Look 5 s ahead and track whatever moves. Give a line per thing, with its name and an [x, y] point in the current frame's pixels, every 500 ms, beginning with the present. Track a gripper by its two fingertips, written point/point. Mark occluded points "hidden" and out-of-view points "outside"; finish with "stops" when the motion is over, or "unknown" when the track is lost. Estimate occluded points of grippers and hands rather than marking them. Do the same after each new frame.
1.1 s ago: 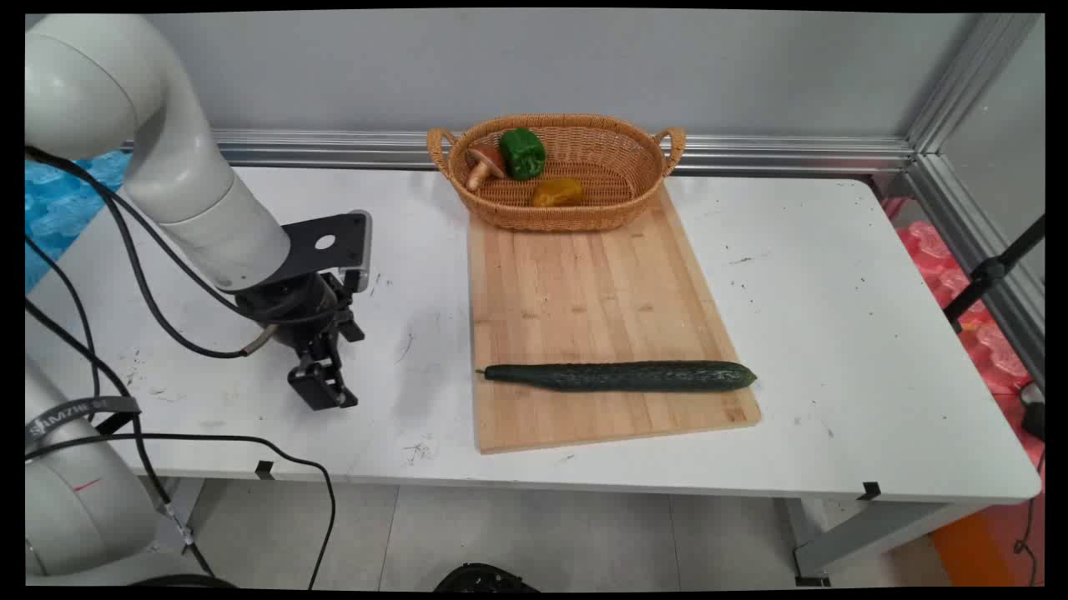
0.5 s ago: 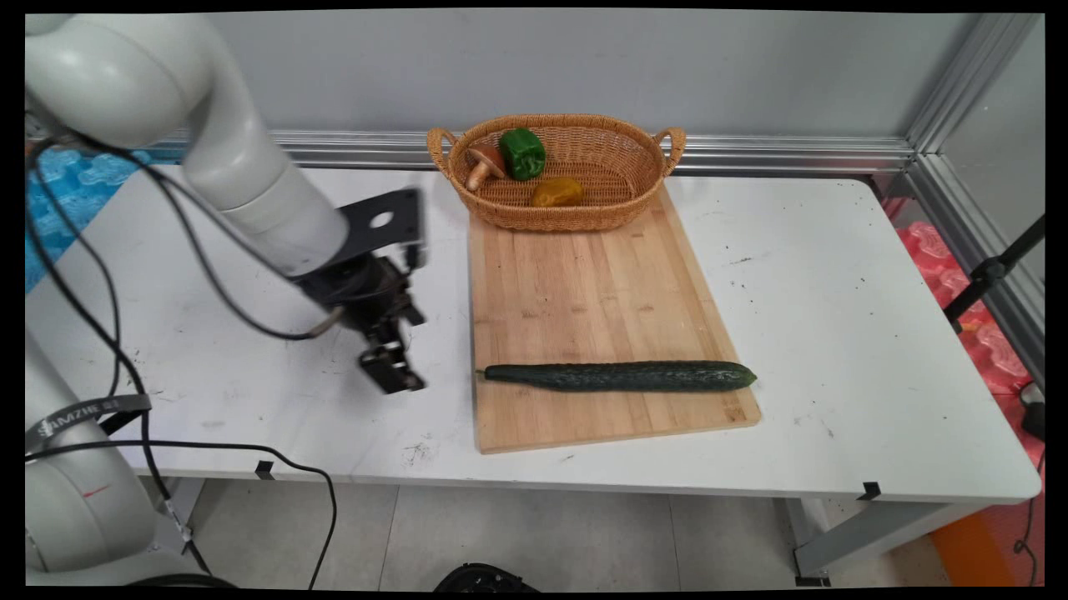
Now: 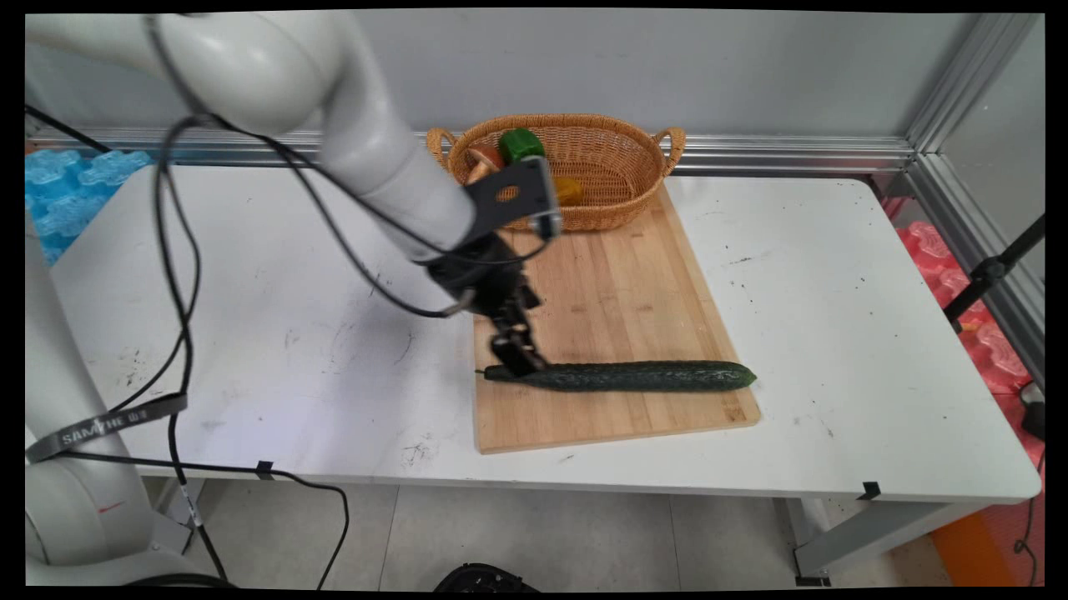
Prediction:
dark green cucumber: [621, 377] [621, 377] [621, 377] [621, 376] [622, 372] [638, 344] [646, 272] [630, 210] [604, 167] [594, 155] [590, 154]
black robot gripper: [537, 368]/[536, 303] [611, 382]/[606, 313] [641, 396]/[633, 328] [646, 400]/[639, 344] [647, 391]/[642, 360] [658, 361]/[653, 334] [668, 285]/[661, 260] [650, 221]/[643, 197] [626, 177]/[619, 154] [620, 161]/[612, 139] [620, 153]/[611, 134]

